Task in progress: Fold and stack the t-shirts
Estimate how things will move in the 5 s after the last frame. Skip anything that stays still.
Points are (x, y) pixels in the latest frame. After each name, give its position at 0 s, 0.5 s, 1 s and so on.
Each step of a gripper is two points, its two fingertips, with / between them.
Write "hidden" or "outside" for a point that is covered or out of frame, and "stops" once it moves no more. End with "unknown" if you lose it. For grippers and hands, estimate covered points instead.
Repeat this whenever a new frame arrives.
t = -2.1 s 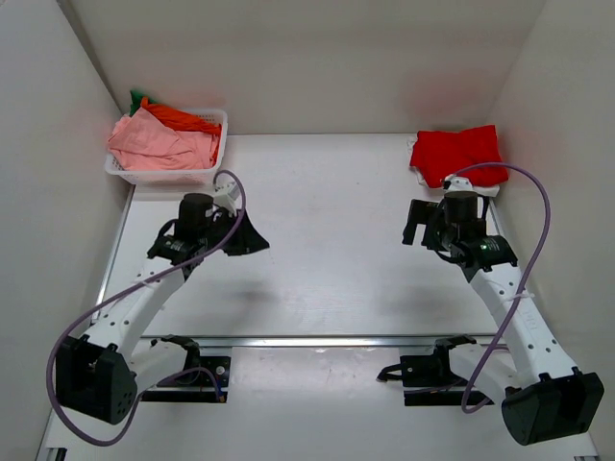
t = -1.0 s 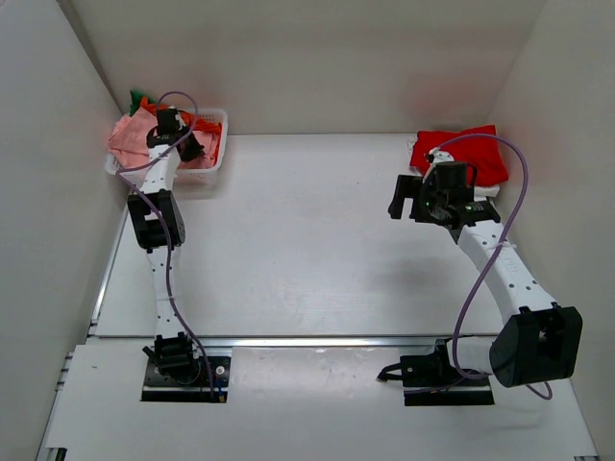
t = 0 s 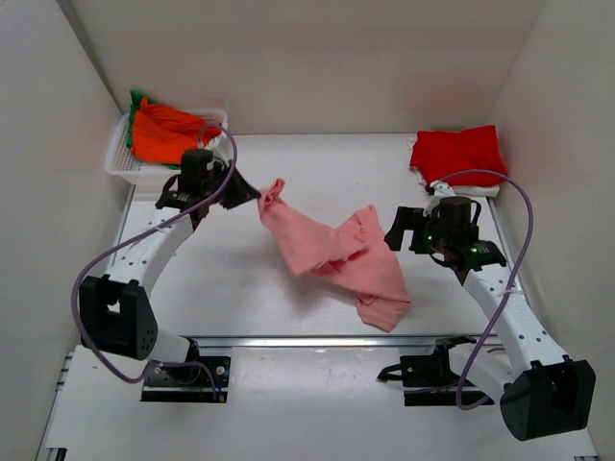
pink t-shirt: (344, 257) (338, 262) (338, 262) (338, 262) (331, 256) (317, 246) (309, 205) (306, 190) (306, 234) (309, 250) (309, 250)
robot's left gripper: (259, 192)/(259, 192) (256, 230)/(267, 226) (258, 289)/(274, 288) (276, 293)/(294, 294) (267, 262)/(267, 262) (238, 208)/(238, 208) (178, 102)/(178, 102) (163, 106)/(163, 106) (205, 158)/(218, 155) (235, 283)/(244, 282) (236, 312)/(250, 310)
robot's right gripper: (384, 237)/(418, 239) (384, 282)/(388, 282) (386, 280)/(401, 283) (388, 280)/(403, 284) (387, 280)/(407, 285) (391, 283)/(394, 284) (447, 165)/(451, 165) (444, 176)/(448, 176) (403, 191)/(440, 193) (417, 268)/(439, 273) (420, 262)/(443, 271)

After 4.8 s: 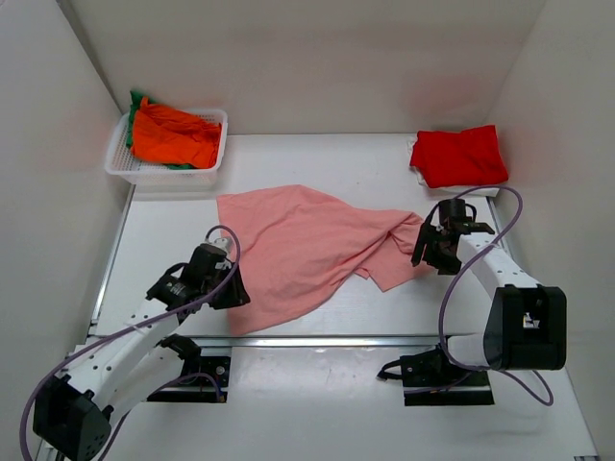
pink t-shirt: (309, 250) (309, 250) (309, 249) (350, 225) (374, 222) (360, 247) (337, 254) (329, 240) stops
robot's left gripper: (239, 300)/(248, 299) (229, 331)/(249, 328) (240, 327)/(240, 327) (232, 201)/(232, 201) (167, 142)/(167, 142) (186, 138)/(186, 138) (238, 172)/(238, 172) (214, 175)/(226, 170) (207, 258)/(220, 254) (199, 267)/(215, 261) (205, 272)/(215, 270)
robot's right gripper: (417, 264)/(440, 272) (418, 264)/(446, 274) (423, 259)/(426, 260) (469, 185)/(472, 186) (571, 172)/(576, 173) (536, 117)/(541, 117) (399, 147)/(402, 148) (400, 149)/(432, 155) (375, 290)/(396, 292) (379, 321)/(403, 324) (384, 344)/(403, 346)

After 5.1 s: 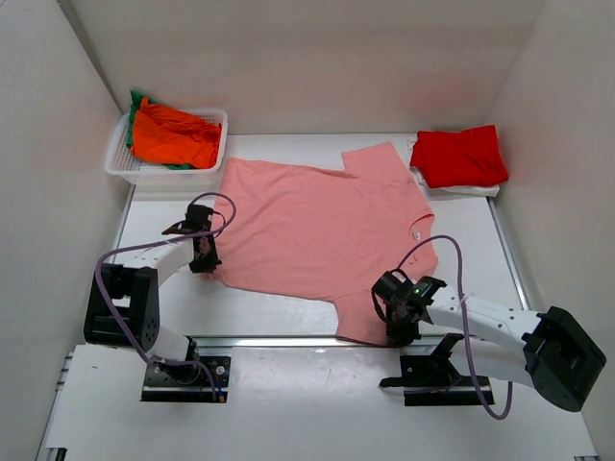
pink t-shirt: (329, 236) (326, 229) (323, 215) (325, 211) (325, 209) (325, 209) (325, 209) (326, 213) (327, 240) stops
robot's left gripper: (211, 270)/(211, 270) (213, 264)/(213, 264) (217, 234)/(217, 234) (221, 216)/(221, 216) (212, 211)/(222, 205) (212, 217)/(223, 212) (207, 215)/(218, 209) (226, 225)/(235, 223) (221, 279)/(226, 279) (217, 261)/(225, 261) (223, 226)/(232, 224)
robot's right gripper: (391, 344)/(395, 345) (392, 312)/(395, 313) (405, 271)/(408, 272) (398, 241)/(401, 242) (401, 198)/(416, 210) (384, 231)/(389, 232) (395, 258)/(399, 260) (397, 258)/(403, 260) (409, 291)/(418, 293) (396, 263)/(403, 264) (368, 219)/(378, 219)

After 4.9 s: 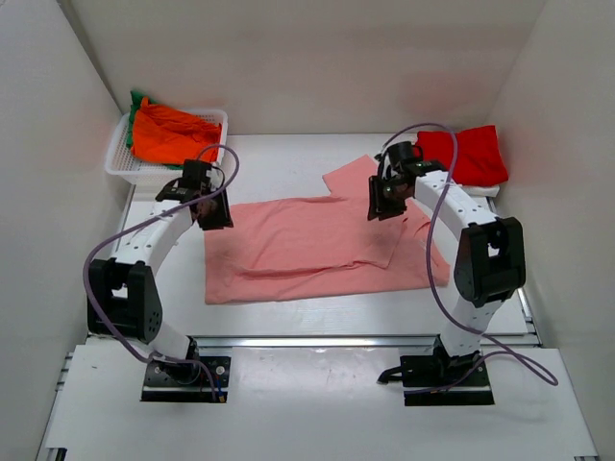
robot's left gripper: (223, 226)/(232, 224) (212, 258)/(225, 256) (209, 258)/(222, 255) (214, 255)/(214, 255) (209, 261)/(221, 259) (218, 257)/(218, 257) (210, 258)/(210, 258) (211, 269)/(211, 269) (207, 271)/(207, 271) (203, 270)/(203, 270) (202, 288)/(202, 288)
robot's right gripper: (368, 219)/(378, 219) (362, 255)/(373, 253) (381, 257)/(393, 256) (389, 265)/(401, 265) (390, 266)/(402, 266) (391, 267)/(403, 267) (391, 270)/(405, 271) (377, 265)/(389, 268) (381, 258)/(384, 259) (394, 246)/(397, 247) (391, 253)/(393, 253)

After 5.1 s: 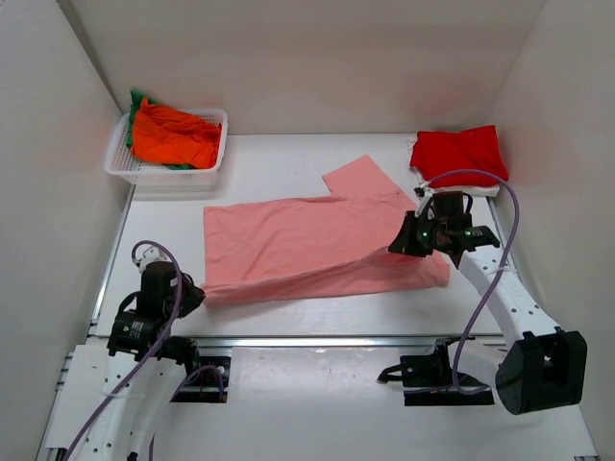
robot's left gripper: (201, 291)/(201, 291) (200, 303)/(200, 303) (197, 304)/(197, 304) (202, 305)/(202, 305) (199, 300)/(199, 300) (198, 280)/(198, 280) (190, 241)/(194, 237) (205, 218)/(216, 211) (204, 210)/(218, 202) (207, 214)/(212, 211) (212, 212)/(212, 212)
robot's right gripper: (389, 248)/(391, 249) (390, 255)/(393, 255) (394, 255)/(397, 255) (385, 265)/(387, 264) (375, 238)/(377, 237) (368, 226)/(370, 226) (372, 201)/(387, 201) (372, 166)/(389, 167) (366, 153)/(388, 154) (359, 160)/(375, 164) (357, 170)/(359, 170)

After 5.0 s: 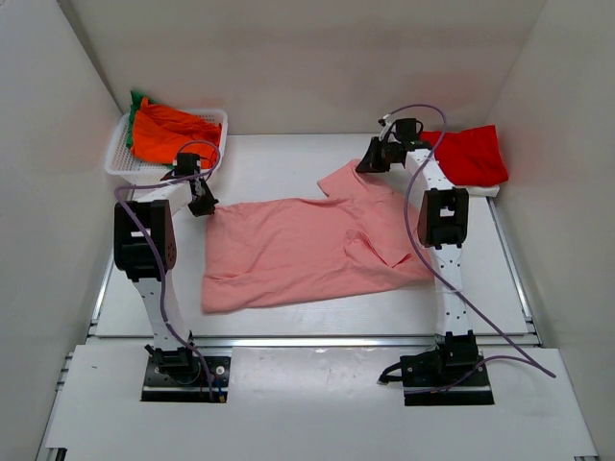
robot's left gripper: (212, 212)/(212, 212) (213, 214)/(213, 214) (215, 214)/(215, 214) (216, 214)/(216, 214) (217, 214)/(217, 214) (217, 214)/(217, 214) (217, 215)/(217, 215) (216, 217)/(216, 217) (213, 212)/(213, 212) (211, 235)/(211, 235) (210, 249)/(210, 249)
robot's right gripper: (357, 170)/(359, 170) (355, 158)/(374, 158) (357, 168)/(376, 165) (361, 175)/(363, 175) (355, 169)/(374, 169) (373, 160)/(391, 166) (364, 174)/(366, 175) (366, 168)/(367, 168) (380, 149)/(382, 150) (387, 195)/(389, 196) (407, 211)/(409, 212)

